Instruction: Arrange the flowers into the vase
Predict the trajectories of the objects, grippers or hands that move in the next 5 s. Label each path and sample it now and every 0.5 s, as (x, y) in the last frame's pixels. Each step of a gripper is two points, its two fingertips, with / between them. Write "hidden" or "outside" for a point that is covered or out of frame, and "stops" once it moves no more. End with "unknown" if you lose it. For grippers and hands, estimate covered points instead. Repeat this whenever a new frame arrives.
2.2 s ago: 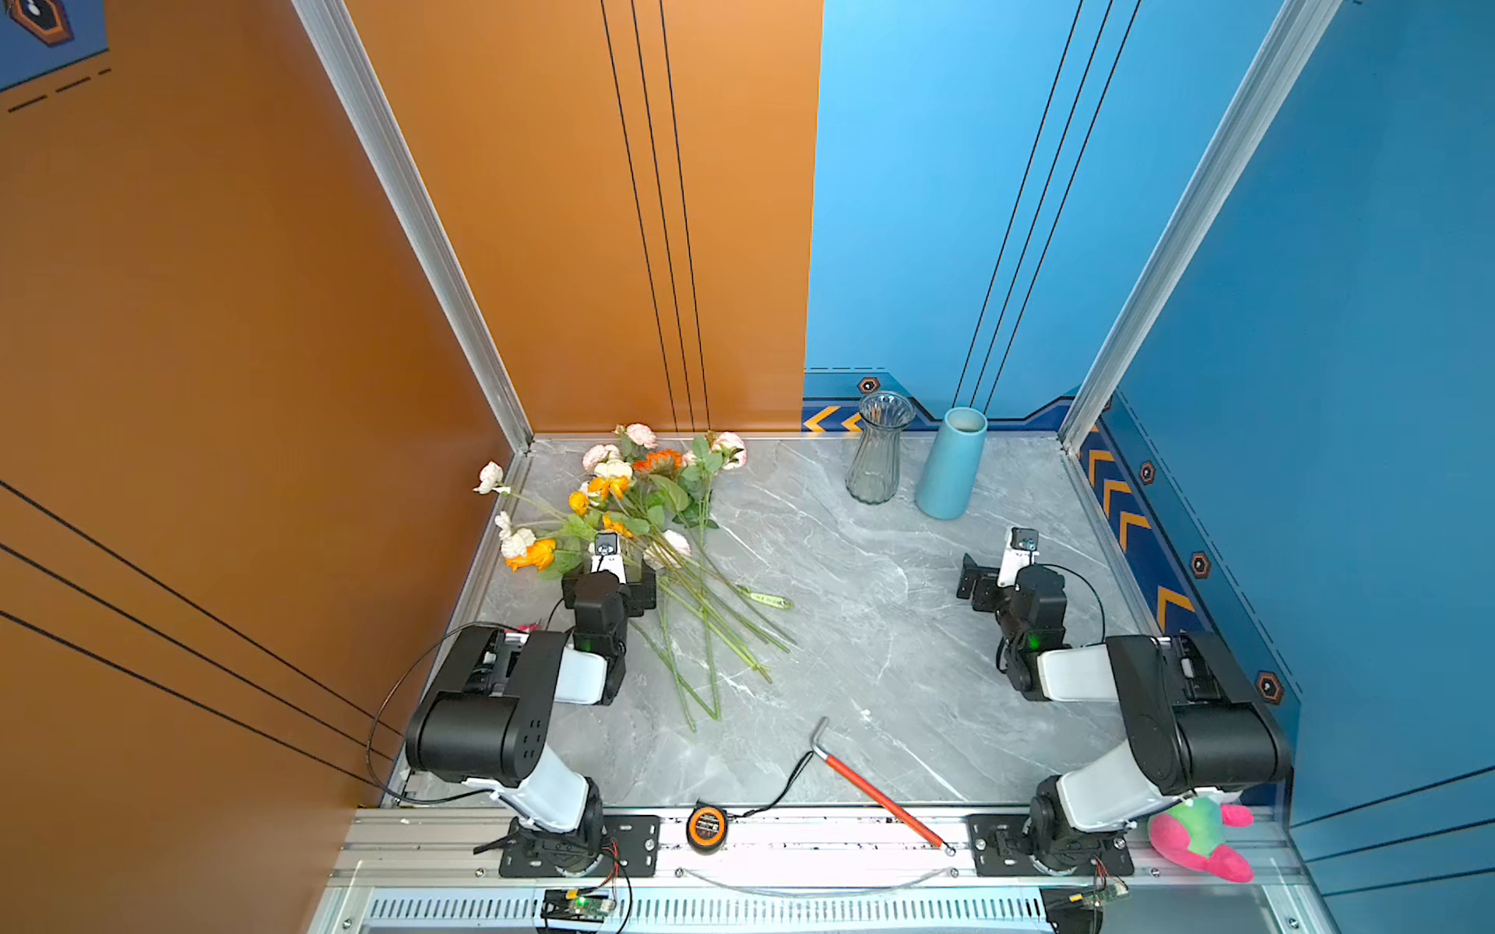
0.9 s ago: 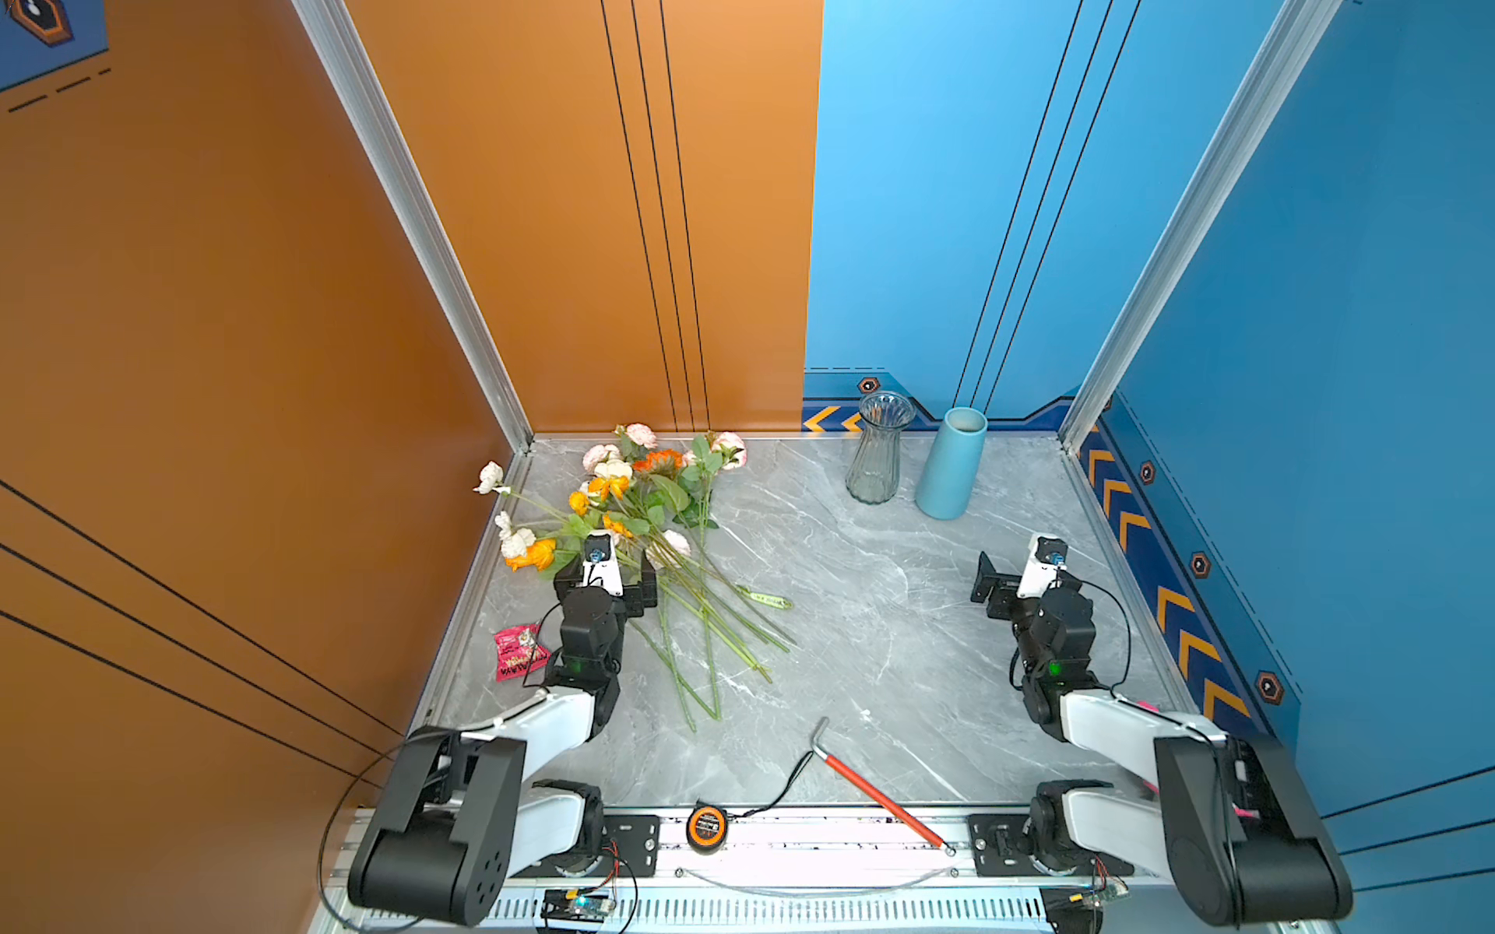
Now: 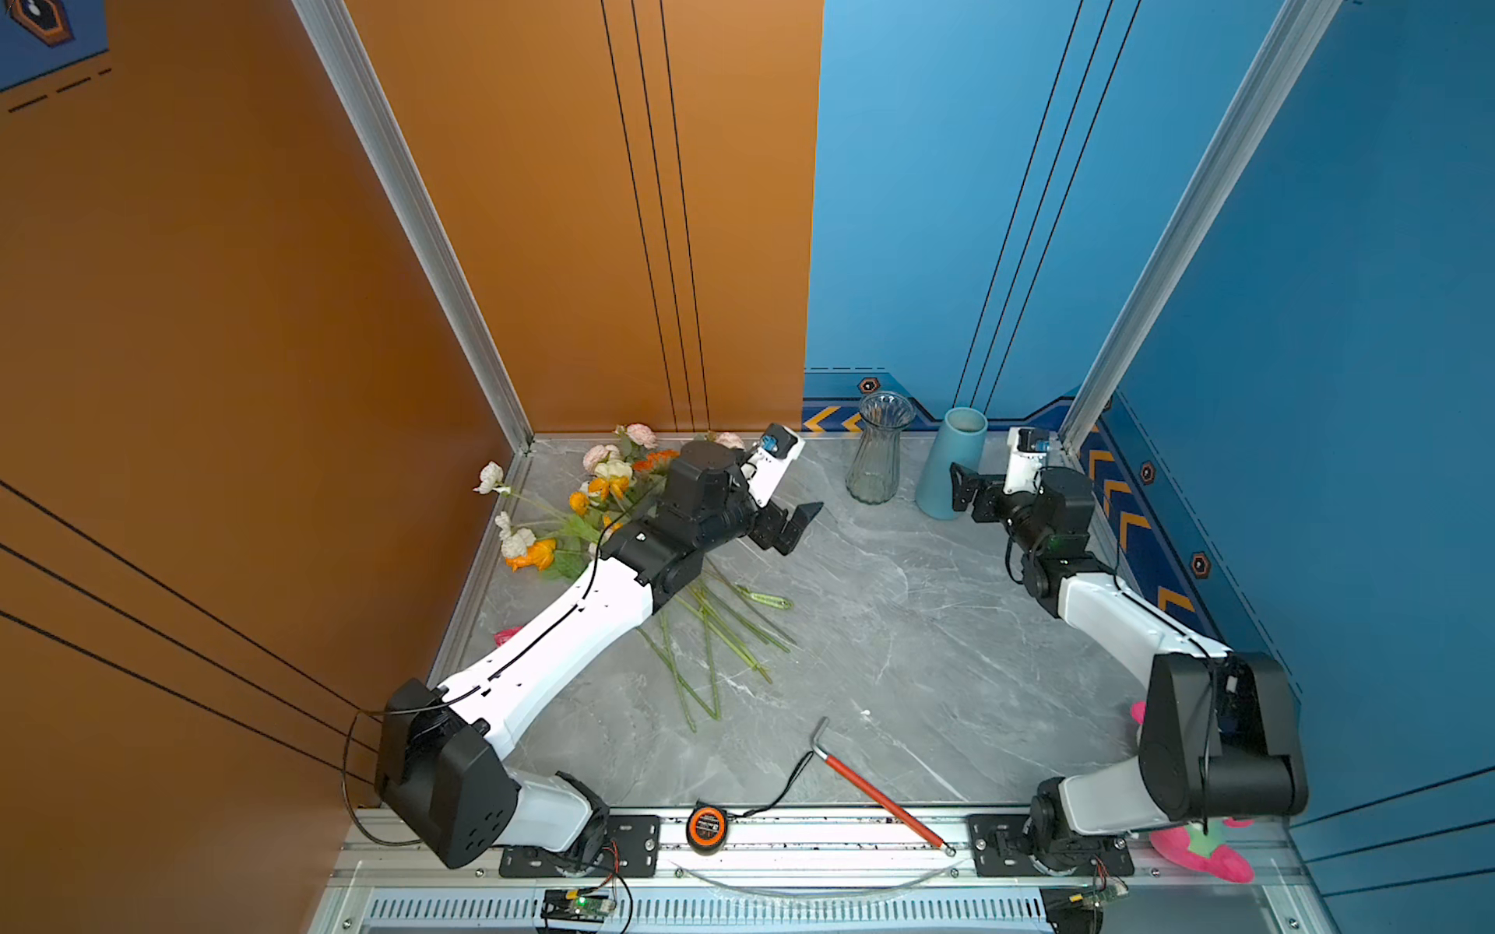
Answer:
teal ceramic vase: (951, 465) (951, 465) (951, 465) (951, 465) (951, 465) (953, 470) (952, 481) (927, 514) (868, 571) (845, 581) (841, 584)
robot's left gripper: (772, 464)/(820, 506) (763, 473)/(809, 522) (764, 481)/(809, 529) (766, 481)/(811, 530) (767, 481)/(812, 531) (769, 482)/(813, 532) (768, 481)/(813, 533) (769, 514)/(814, 565) (744, 615)/(788, 652) (736, 613)/(782, 644) (734, 611)/(781, 639)
robot's right gripper: (953, 466)/(1008, 465) (940, 440)/(993, 434) (937, 444)/(987, 439) (939, 428)/(989, 424) (941, 422)/(983, 419) (945, 426)/(986, 422) (945, 429)/(990, 423) (916, 476)/(961, 463) (849, 536)/(889, 514) (821, 554)/(859, 529) (822, 554)/(860, 529)

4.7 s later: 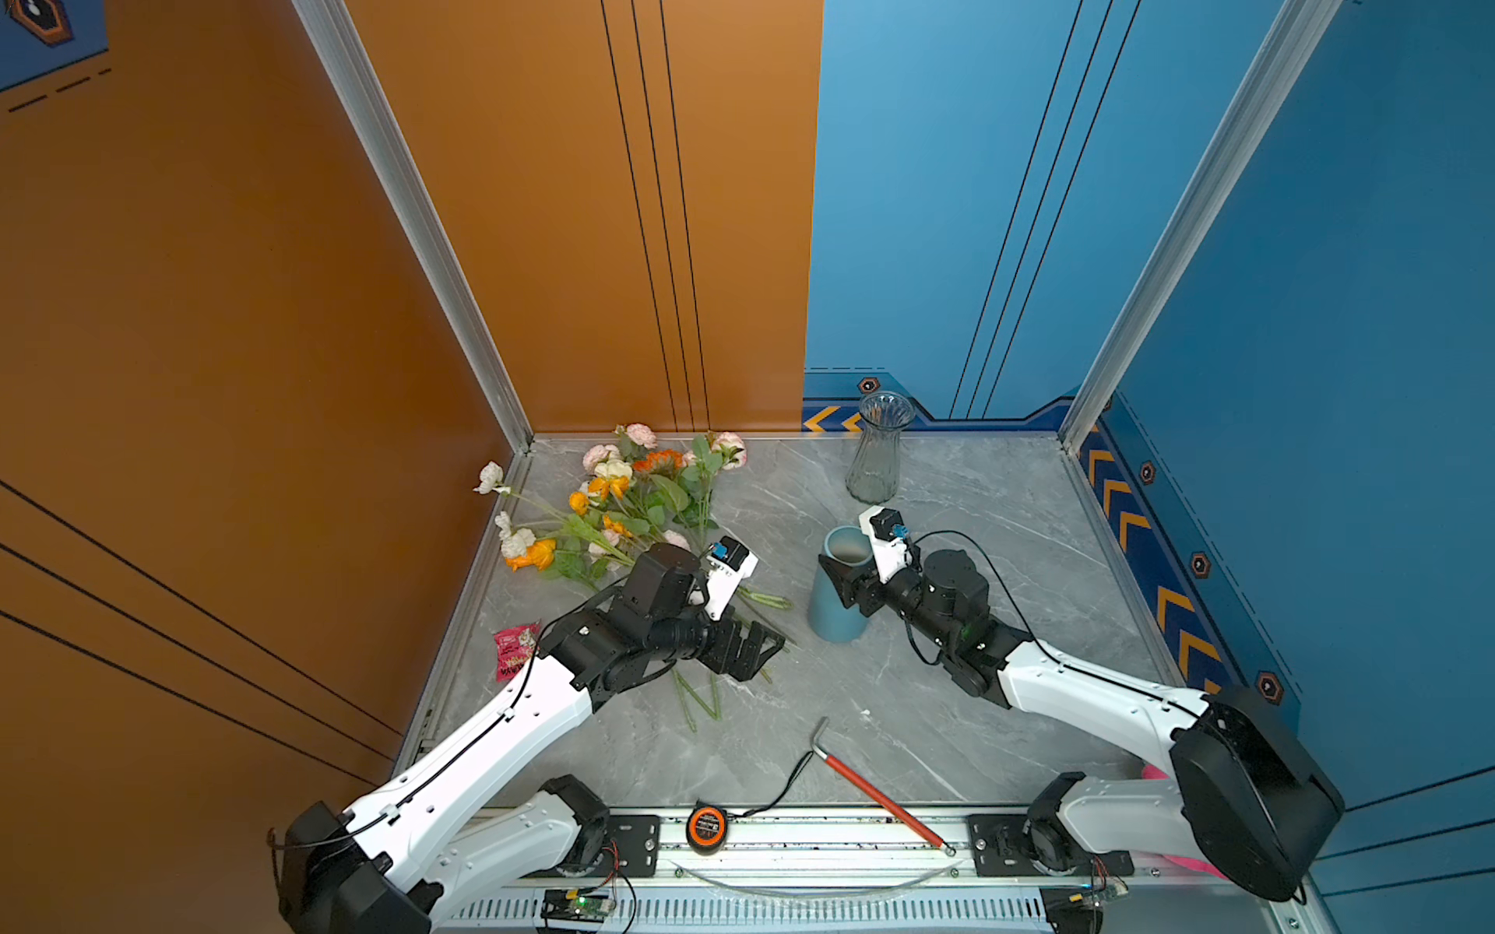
robot's left gripper: (734, 613)/(781, 642) (732, 608)/(779, 636) (733, 600)/(781, 626) (695, 550)/(747, 559) (673, 547)/(696, 539) (694, 540)/(705, 534) (698, 538)/(707, 533) (698, 539)/(707, 534) (696, 548)/(705, 543) stops
robot's right gripper: (822, 556)/(859, 530) (820, 551)/(867, 521) (832, 536)/(885, 503) (906, 572)/(964, 542) (874, 662)/(913, 613) (855, 687)/(891, 632) stops

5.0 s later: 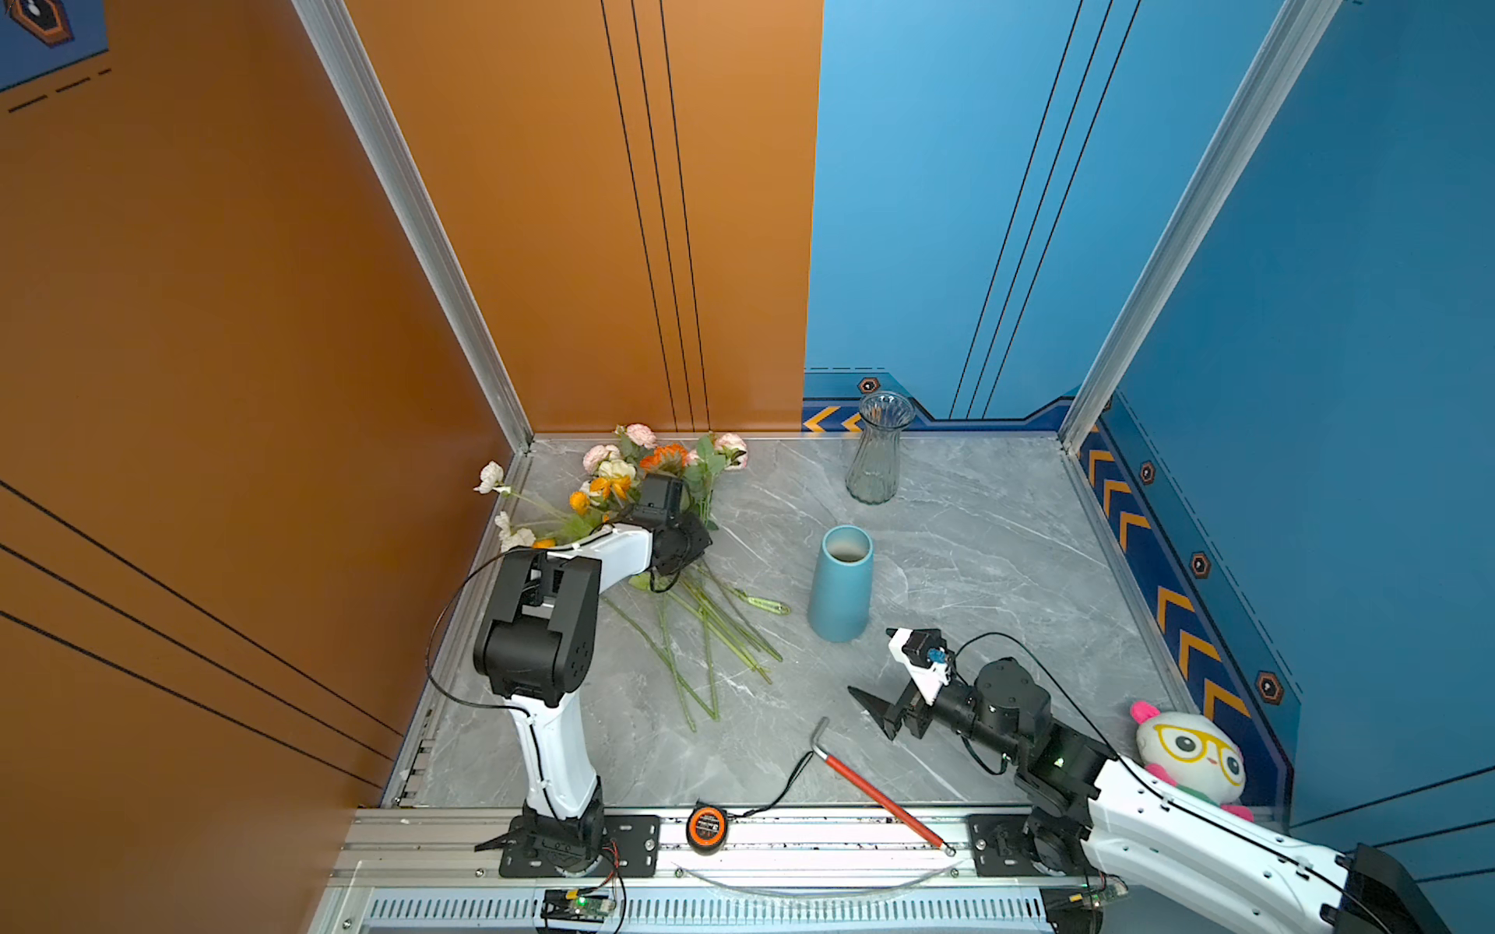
orange sunflower: (687, 514) (688, 479) (747, 384) (802, 301) (848, 302) (876, 385) (885, 435) (883, 446) (868, 445) stops
robot's left gripper: (699, 546)/(701, 544) (701, 519)/(703, 518) (742, 442)/(745, 442) (787, 394)/(791, 396) (833, 388)/(837, 389) (859, 453)/(861, 454) (865, 488)/(868, 489) (860, 502)/(864, 504) (857, 506)/(864, 510) (805, 489)/(815, 493) (710, 524)/(720, 524)
robot's right gripper: (850, 689)/(886, 634) (848, 690)/(884, 635) (854, 683)/(891, 625) (865, 669)/(907, 616) (870, 661)/(914, 612) (870, 663)/(914, 614) (870, 663)/(913, 614) (870, 664)/(912, 614) stops

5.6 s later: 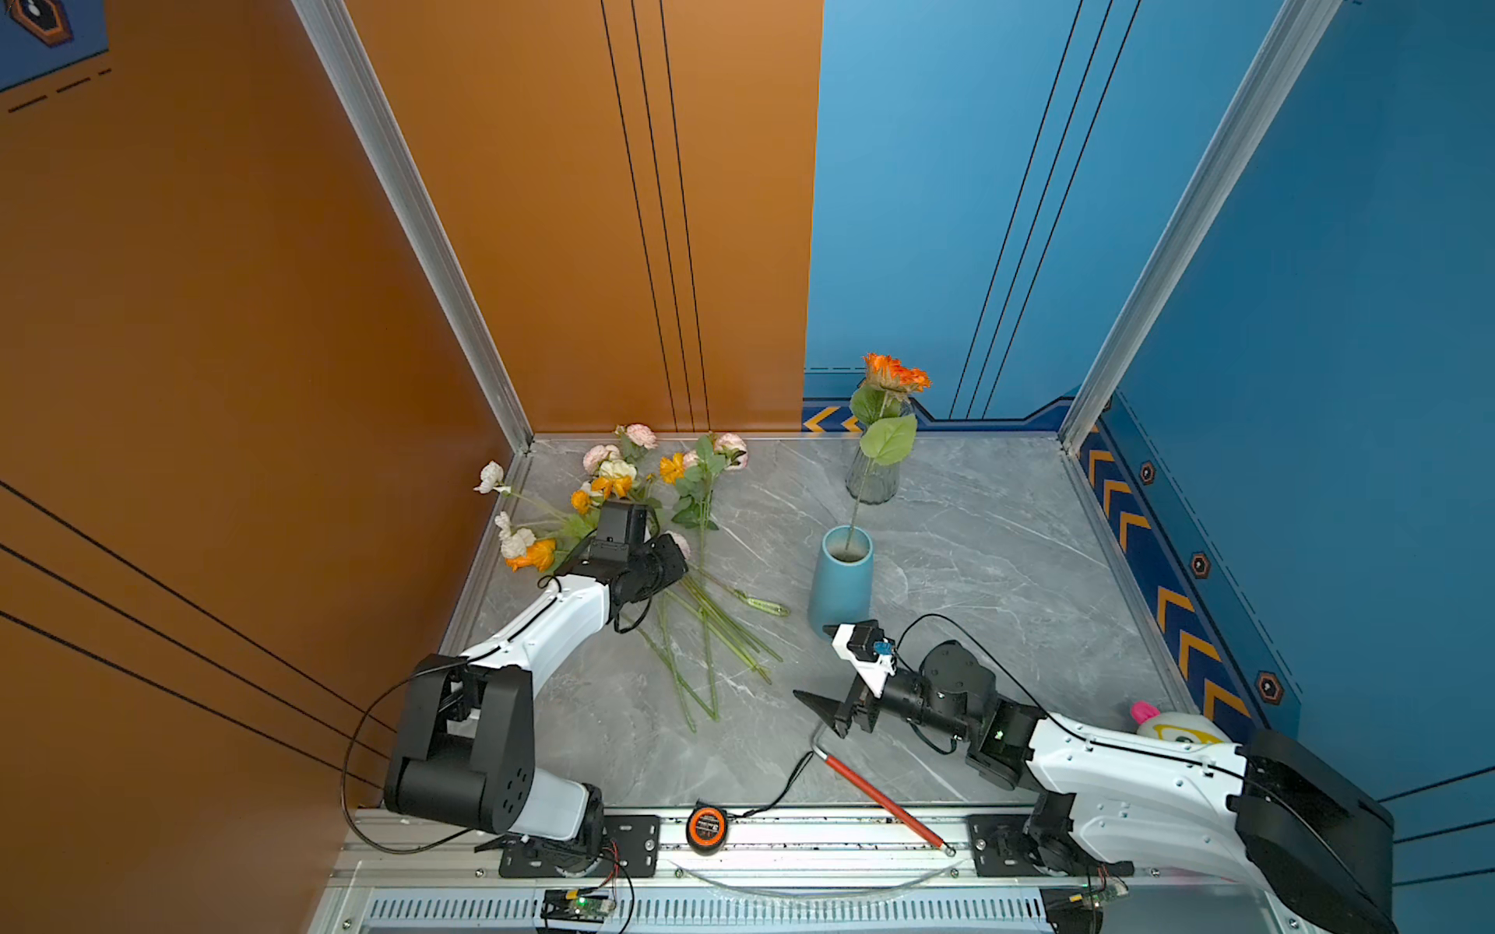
long-stemmed white rose: (656, 544) (656, 544) (656, 544) (660, 541) (657, 537) (631, 525) (602, 512) (610, 500) (616, 506) (618, 509) (603, 513)
yellow-orange poppy spray: (642, 546) (642, 546) (642, 546) (647, 543) (651, 536) (652, 523) (638, 514) (649, 504) (653, 518) stops
robot's left gripper: (678, 564)/(683, 561) (683, 570)/(686, 567) (683, 574)/(688, 569) (683, 577)/(687, 573) (681, 571)/(682, 570) (662, 559)/(664, 557) (615, 558)/(617, 557) (625, 553)/(627, 552) (633, 571)/(636, 571) (635, 585)/(636, 585) (626, 589)/(628, 588)
robot's right gripper: (795, 692)/(823, 631) (789, 697)/(816, 633) (788, 699)/(815, 634) (787, 702)/(813, 638) (786, 704)/(812, 640) (786, 705)/(811, 641) (786, 705)/(811, 640) (778, 690)/(807, 626) (699, 616)/(741, 562) (671, 577)/(716, 537) (698, 552)/(705, 546)

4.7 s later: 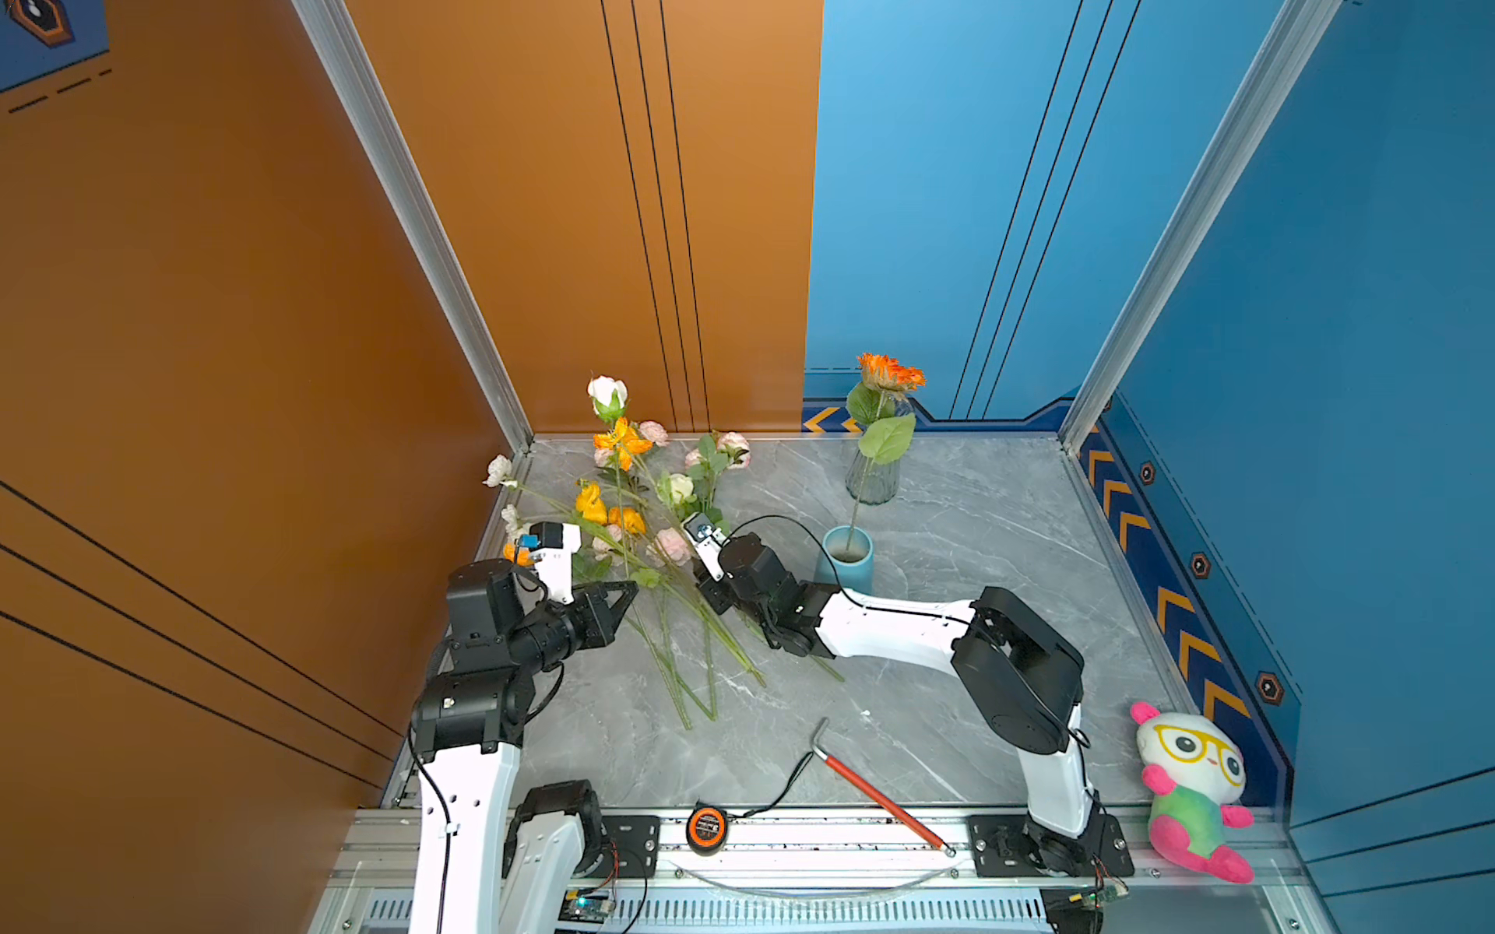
long-stemmed white rose: (617, 509) (586, 518) (554, 502) (528, 474) (642, 277) (807, 303) (879, 384) (877, 433) (863, 462) stops
yellow-orange poppy spray: (654, 528) (649, 528) (647, 544) (647, 560) stops
robot's left gripper: (633, 586)/(635, 586) (608, 590)/(610, 590) (568, 594)/(571, 593) (565, 549)/(568, 549) (664, 412)/(667, 413) (832, 421)/(835, 423) (850, 489)/(852, 491) (850, 526)/(853, 528) (844, 531)/(854, 537) (746, 500)/(772, 505) (684, 599)/(698, 593)
robot's right gripper: (693, 559)/(712, 543) (694, 559)/(697, 556) (689, 554)/(701, 543) (680, 578)/(727, 533) (808, 584)/(856, 527) (871, 613)/(918, 567) (869, 615)/(915, 568) (866, 618)/(911, 570) (864, 620)/(909, 572) (852, 635)/(894, 581) (814, 682)/(846, 615)

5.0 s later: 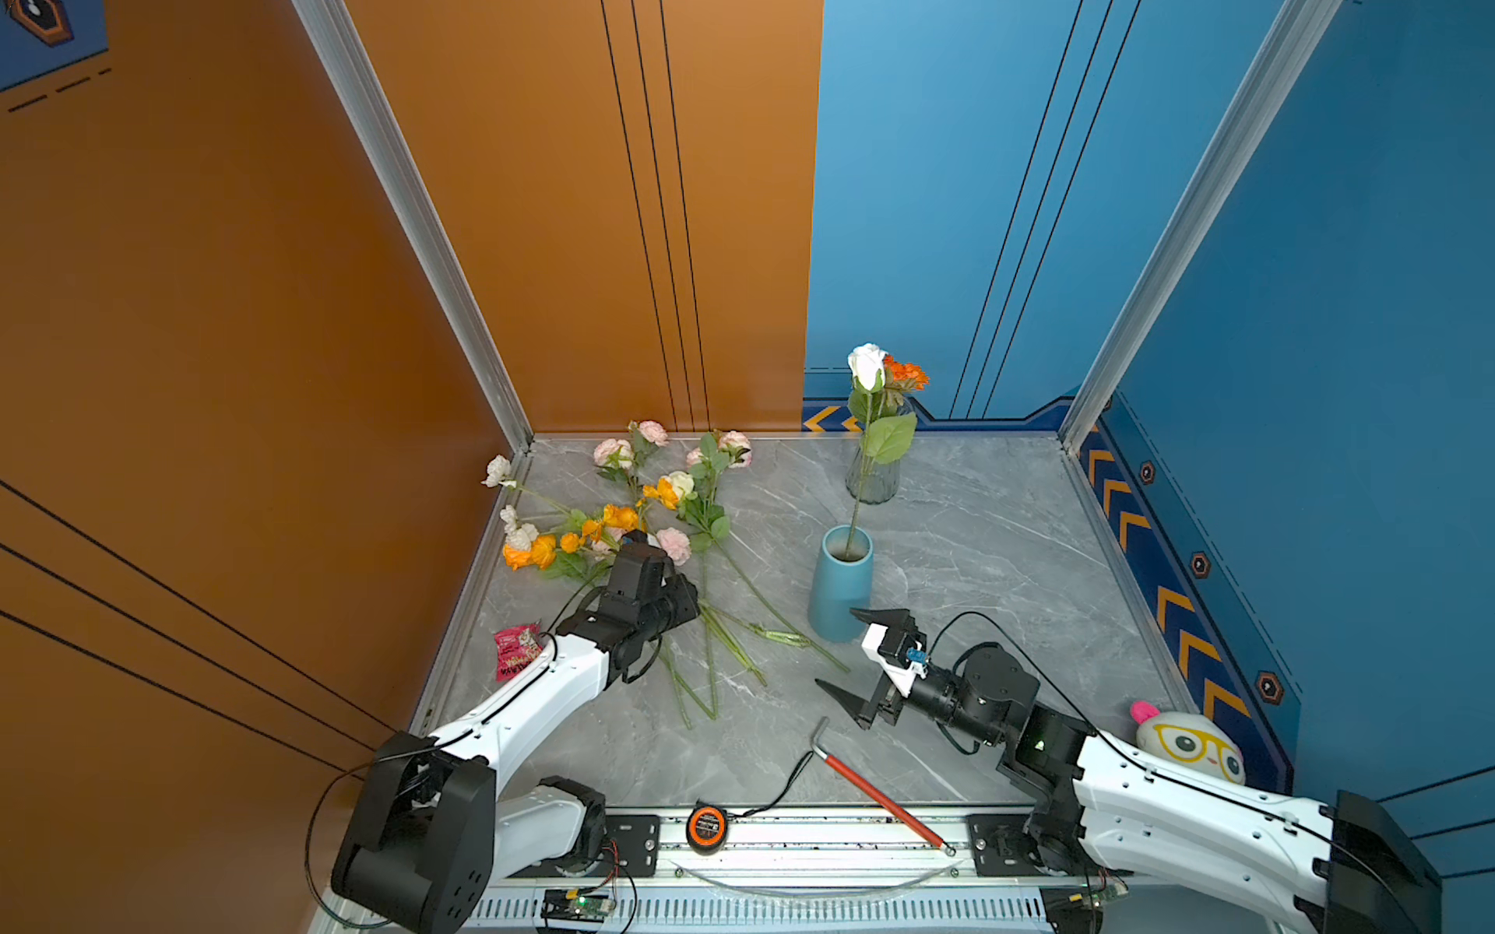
yellow-orange poppy spray: (647, 560) (647, 560) (647, 560) (647, 559) (650, 554) (651, 550) (646, 532) (636, 519) (632, 521) (629, 525) (631, 539)
robot's left gripper: (682, 597)/(696, 590) (713, 607)/(723, 599) (713, 616)/(723, 607) (712, 617)/(724, 605) (710, 614)/(713, 610) (701, 626)/(705, 622) (695, 622)/(700, 619) (682, 613)/(687, 611) (680, 615)/(684, 613) (676, 612)/(680, 610) (664, 618)/(681, 609)
robot's right gripper: (817, 680)/(850, 613) (806, 689)/(835, 621) (804, 689)/(833, 621) (802, 691)/(831, 624) (802, 691)/(830, 623) (802, 691)/(830, 623) (746, 656)/(770, 609) (693, 654)/(708, 626) (690, 651)/(702, 631) (694, 648)/(695, 646) (703, 643)/(704, 641)

